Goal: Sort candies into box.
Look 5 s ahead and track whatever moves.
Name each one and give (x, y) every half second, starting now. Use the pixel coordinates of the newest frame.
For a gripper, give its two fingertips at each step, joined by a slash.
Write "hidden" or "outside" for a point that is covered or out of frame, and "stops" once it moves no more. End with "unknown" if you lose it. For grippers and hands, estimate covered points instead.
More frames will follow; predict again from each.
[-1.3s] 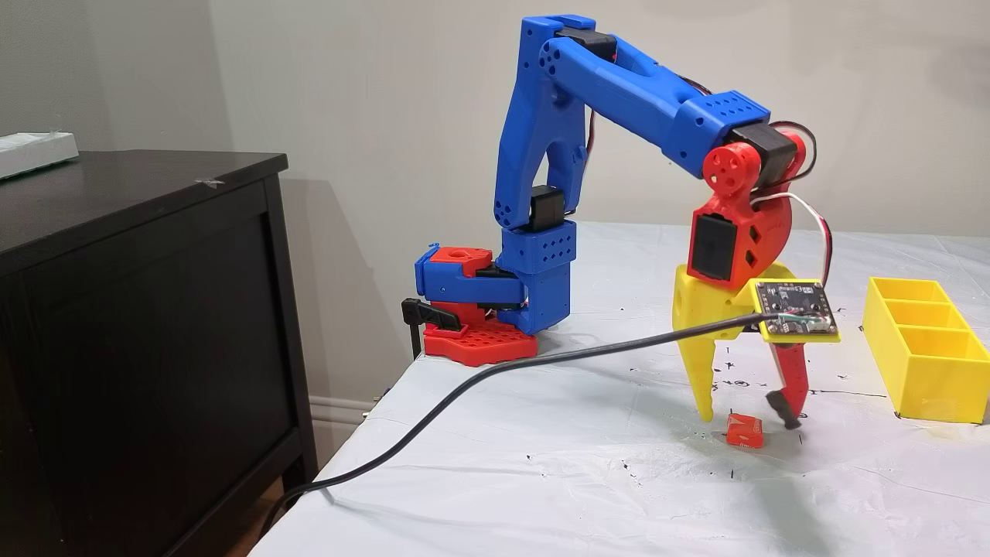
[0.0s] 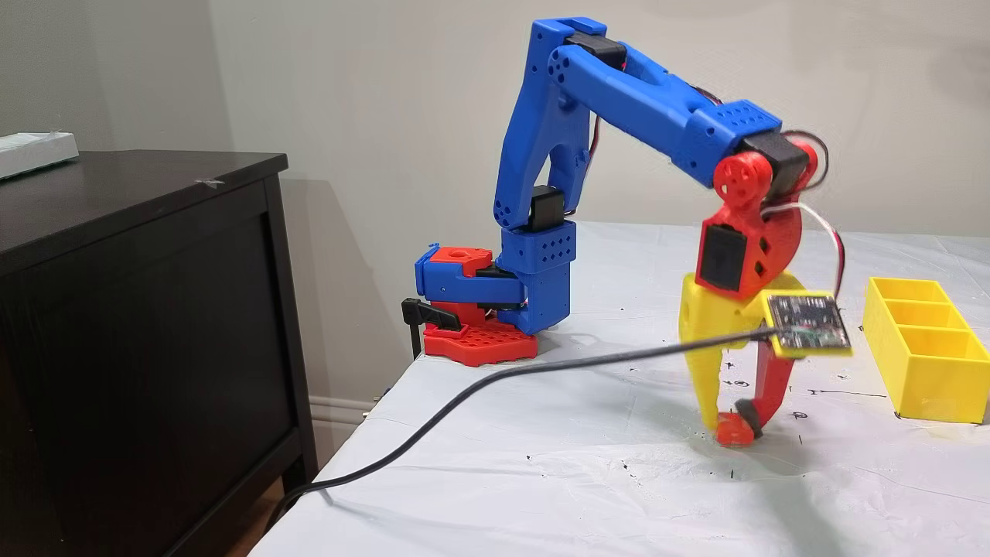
red wrapped candy: (735, 430) (849, 341) (921, 303) (934, 328) (930, 336) hidden hidden hidden hidden hidden hidden
yellow and red gripper: (712, 430)/(756, 433) (828, 346)/(871, 340) (902, 311)/(945, 300) (914, 335)/(958, 326) (909, 343)/(952, 335) (906, 342)/(950, 336) (861, 296)/(870, 293) (753, 283)/(761, 279) (714, 299)/(722, 294) (710, 305)/(718, 299) (706, 310)/(713, 304)

